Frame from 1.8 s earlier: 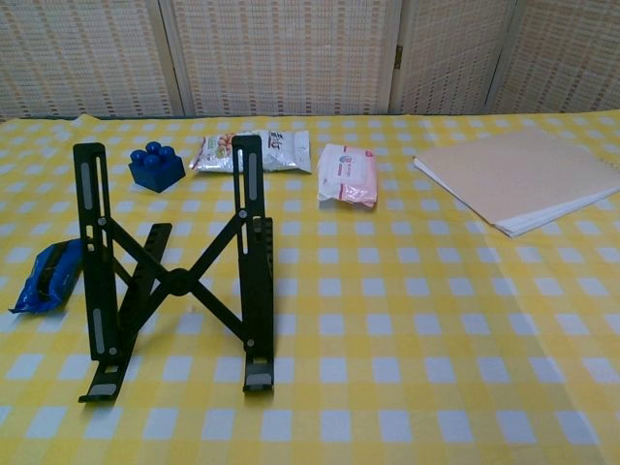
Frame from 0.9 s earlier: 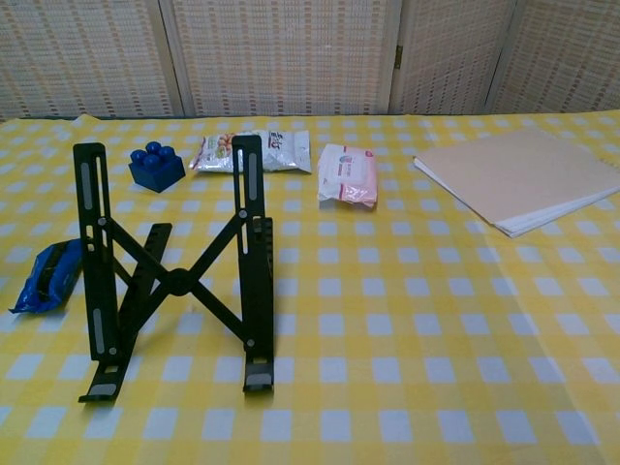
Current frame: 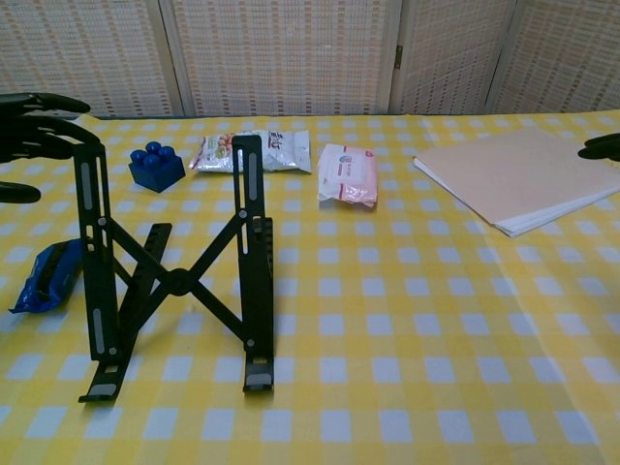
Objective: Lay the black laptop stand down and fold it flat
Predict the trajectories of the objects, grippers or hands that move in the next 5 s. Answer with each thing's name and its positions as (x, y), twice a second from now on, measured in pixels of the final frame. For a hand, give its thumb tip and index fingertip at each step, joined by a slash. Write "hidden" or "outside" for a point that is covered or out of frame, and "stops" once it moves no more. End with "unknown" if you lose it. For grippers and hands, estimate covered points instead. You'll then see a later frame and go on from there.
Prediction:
black laptop stand: (177, 275) (182, 278) (181, 285) (169, 298) (160, 307) (160, 307) (160, 310) (160, 313) stops
left robot hand: (40, 195)/(90, 108) (55, 201)/(123, 132) (55, 205)/(124, 152) (30, 218)/(75, 177) (12, 241)/(49, 198) (12, 243)/(52, 197) (14, 247)/(54, 200) (16, 251)/(58, 201) (17, 253)/(61, 202) (9, 264)/(71, 194) (5, 313)/(85, 221)
right robot hand: (618, 260)/(578, 154) (587, 257)/(542, 151) (537, 258)/(486, 153) (450, 265)/(389, 164) (346, 265)/(284, 171) (266, 276)/(214, 189) (252, 305)/(202, 225) (268, 298)/(220, 239) (283, 288)/(232, 247) (285, 294)/(232, 234) (287, 271)/(223, 190)

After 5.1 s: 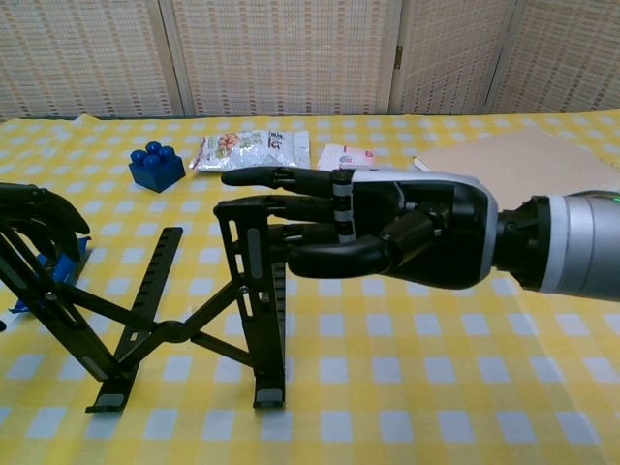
black laptop stand: (164, 316) (164, 316) (164, 316) (158, 325) (162, 319) (179, 289) (184, 283) (189, 287) (207, 306) stops
left robot hand: (5, 326)/(88, 232) (45, 372)/(101, 297) (88, 377)/(134, 311) (84, 400)/(136, 331) (82, 364)/(131, 293) (84, 319)/(123, 248) (84, 288)/(130, 201) (54, 244)/(83, 138) (0, 199)/(3, 87) outside (98, 238)/(158, 167)
right robot hand: (288, 261)/(221, 178) (316, 247)/(260, 168) (327, 249)/(271, 171) (333, 255)/(276, 178) (338, 252)/(280, 175) (344, 249)/(284, 171) (349, 246)/(288, 167) (361, 235)/(297, 153) (417, 195)/(350, 98) (503, 200)/(443, 87) (489, 259)/(412, 153)

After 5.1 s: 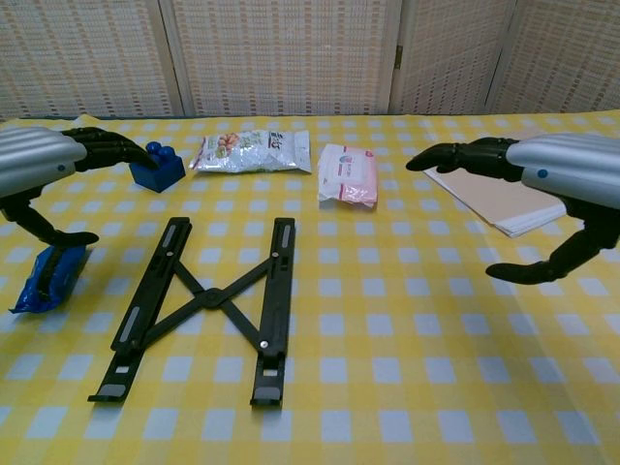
black laptop stand: (207, 307) (207, 307) (207, 307) (207, 307) (207, 307) (207, 307) (207, 308) (202, 315) (196, 328) (197, 334) (199, 335)
left robot hand: (98, 238)/(158, 167) (123, 235)/(183, 175) (139, 247)/(195, 188) (150, 258)/(204, 198) (154, 261)/(209, 204) (155, 262)/(208, 205) (160, 265)/(213, 207) (168, 272)/(222, 211) (173, 276)/(234, 212) (169, 255)/(225, 188) (147, 221)/(190, 147)
right robot hand: (486, 270)/(406, 167) (428, 294)/(342, 201) (383, 316)/(300, 226) (341, 322)/(264, 231) (320, 329)/(244, 243) (299, 334)/(223, 251) (276, 329)/(197, 249) (255, 333)/(164, 256) (240, 347)/(138, 273) (245, 357)/(138, 283) (266, 352)/(156, 288)

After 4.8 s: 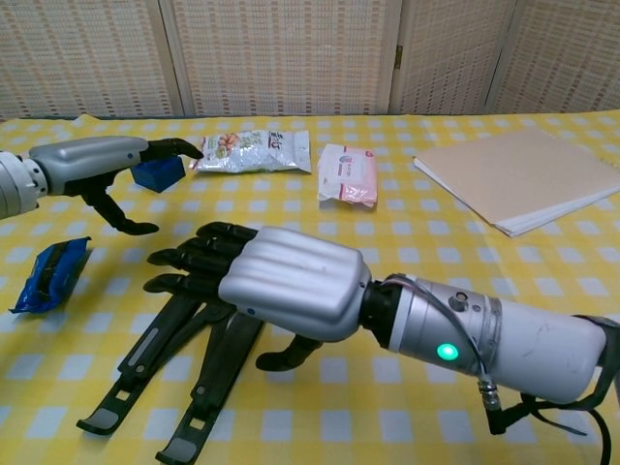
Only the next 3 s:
black laptop stand: (199, 335) (199, 335) (199, 335) (203, 334) (209, 327) (216, 321) (218, 321)
left robot hand: (158, 229)/(202, 157) (130, 209)/(171, 133) (118, 204)/(156, 129) (113, 201)/(151, 125) (109, 199)/(147, 122) (110, 195)/(147, 116) (44, 164)/(73, 76)
right robot hand: (257, 363)/(143, 288) (281, 336)/(175, 289) (266, 329)/(169, 294) (258, 321)/(178, 296) (251, 310)/(192, 291) (270, 292)/(182, 250) (382, 207)/(304, 127)

